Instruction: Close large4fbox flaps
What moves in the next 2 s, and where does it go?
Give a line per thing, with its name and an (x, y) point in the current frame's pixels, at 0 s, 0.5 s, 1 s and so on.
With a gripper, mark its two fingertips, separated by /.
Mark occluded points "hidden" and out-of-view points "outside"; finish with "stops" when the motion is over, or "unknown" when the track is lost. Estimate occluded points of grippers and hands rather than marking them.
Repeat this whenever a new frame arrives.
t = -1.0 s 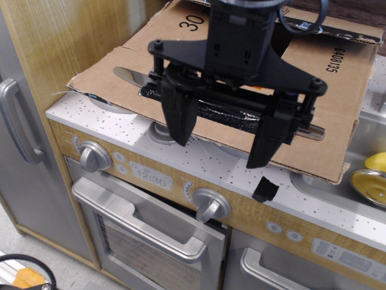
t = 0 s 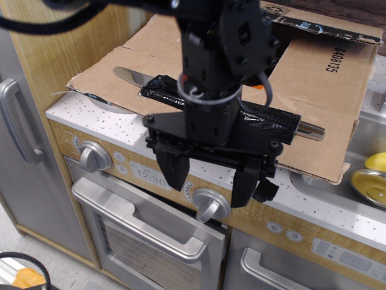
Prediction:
cardboard box flap with taped knife: (217, 110) (217, 109) (223, 76) (238, 63) (253, 51)
black robot gripper: (179, 190)/(238, 207) (191, 178)/(243, 198) (201, 127)/(251, 152) (220, 79)/(264, 104) (240, 32)/(277, 56)

